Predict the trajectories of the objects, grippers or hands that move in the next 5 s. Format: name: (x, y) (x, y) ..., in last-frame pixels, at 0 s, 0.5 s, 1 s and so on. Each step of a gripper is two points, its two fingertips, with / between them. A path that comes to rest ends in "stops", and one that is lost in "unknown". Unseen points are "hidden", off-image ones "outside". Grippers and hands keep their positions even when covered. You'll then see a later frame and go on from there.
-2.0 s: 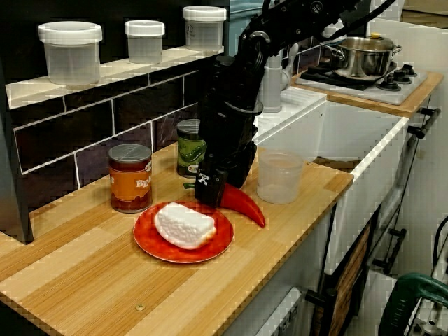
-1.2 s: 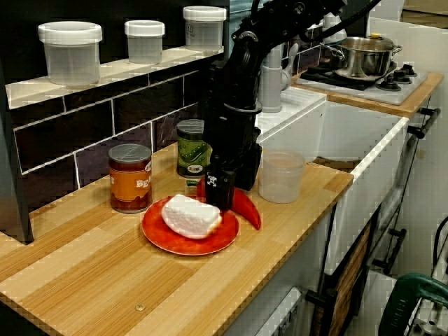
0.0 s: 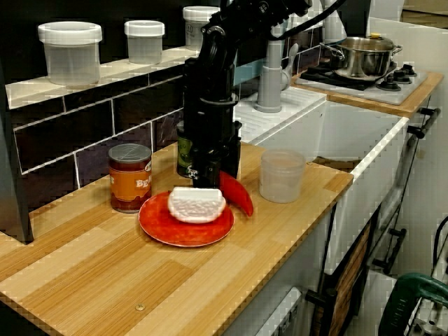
red chili pepper: (223, 186) (218, 163) (213, 140) (223, 122) (250, 128) (277, 136) (293, 129) (298, 128) (295, 129) (289, 139) (281, 154)
black robot gripper: (208, 193)/(227, 180) (203, 172)/(223, 159) (198, 152)/(219, 139) (209, 136)/(230, 123) (237, 141)/(256, 127) (263, 148)/(281, 134) (278, 141)/(296, 128) (282, 139)/(299, 126) (280, 139)/(295, 126) (275, 148)/(289, 135) (267, 163)/(281, 151)

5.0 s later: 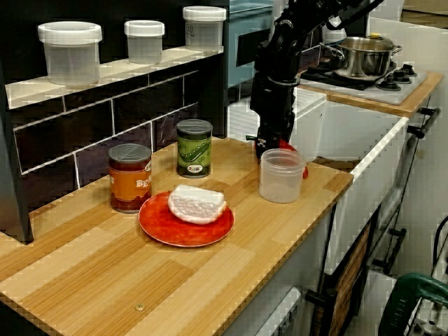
black robot gripper: (267, 163)/(281, 151) (264, 160)/(279, 145) (260, 156)/(277, 140) (263, 155)/(281, 137) (269, 155)/(288, 138) (275, 155)/(295, 138) (281, 156)/(302, 139) (287, 156)/(309, 139) (293, 156)/(316, 139) (290, 160)/(313, 145) (287, 164)/(311, 151)

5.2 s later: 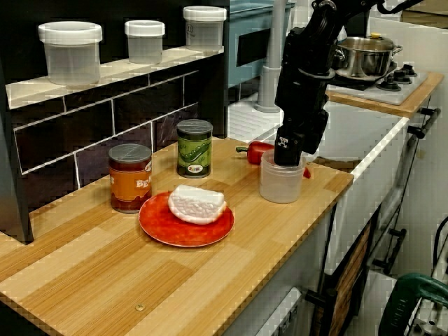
clear lidless plastic container: (282, 176) (282, 175) (282, 174) (274, 164) (261, 147) (234, 138) (199, 135) (165, 135) (140, 146) (117, 159) (104, 179)
black robot gripper: (286, 166)/(309, 153) (287, 165)/(304, 157) (288, 165)/(298, 160) (281, 154)/(288, 151) (268, 136)/(275, 133) (241, 127)/(248, 123) (205, 123)/(213, 119) (171, 122)/(179, 117) (147, 131)/(155, 127) (125, 143)/(133, 139) (112, 164)/(121, 160)

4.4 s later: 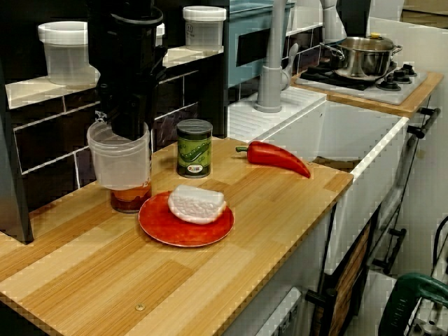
clear lidless plastic container: (120, 155) (106, 175) (93, 196) (80, 216) (79, 222) (81, 224) (83, 227) stops
black robot gripper: (127, 139)/(136, 134) (115, 160)/(123, 155) (102, 181)/(111, 176) (90, 202)/(98, 197) (92, 198)/(107, 189) (97, 188)/(120, 173) (102, 179)/(133, 157) (117, 179)/(150, 155) (138, 185)/(168, 161) (155, 190)/(182, 166) (152, 188)/(178, 164)

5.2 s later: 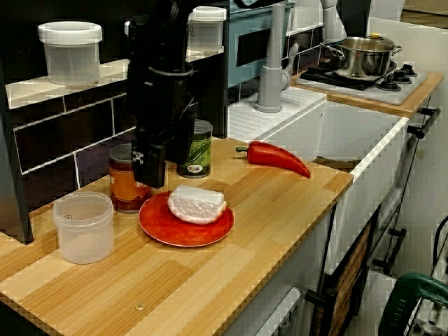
red plate: (186, 218) (186, 218) (186, 218) (186, 218) (186, 218) (186, 218) (186, 218) (191, 215) (199, 210) (208, 206) (215, 202)
white cheese wedge: (197, 204) (197, 204) (197, 204) (197, 204) (197, 204) (200, 201) (204, 199) (209, 195) (216, 191) (223, 187) (228, 184)
black robot gripper: (150, 187)/(176, 163) (142, 206)/(169, 182) (150, 220)/(174, 202) (154, 229)/(171, 217) (155, 233)/(164, 229) (167, 230)/(175, 226) (179, 228)/(187, 224) (190, 221)/(197, 217) (199, 212)/(207, 208) (209, 202)/(216, 198) (224, 196)/(231, 192)

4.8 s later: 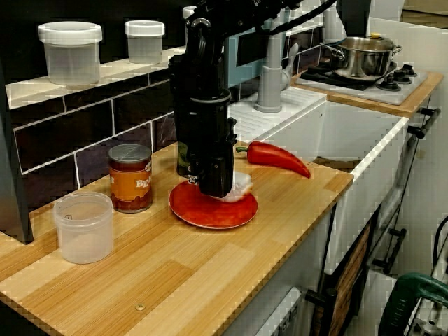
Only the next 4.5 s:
red plate: (213, 203) (218, 201) (221, 200) (222, 200) (222, 200) (222, 200) (222, 200) (222, 200) (223, 199) (225, 197)
black robot gripper: (215, 197)/(222, 192) (239, 195)/(245, 192) (255, 194)/(261, 190) (260, 191)/(267, 188) (266, 189)/(272, 185) (257, 184)/(270, 171) (244, 183)/(263, 160) (241, 188)/(257, 165) (237, 189)/(250, 170) (234, 190)/(245, 174)

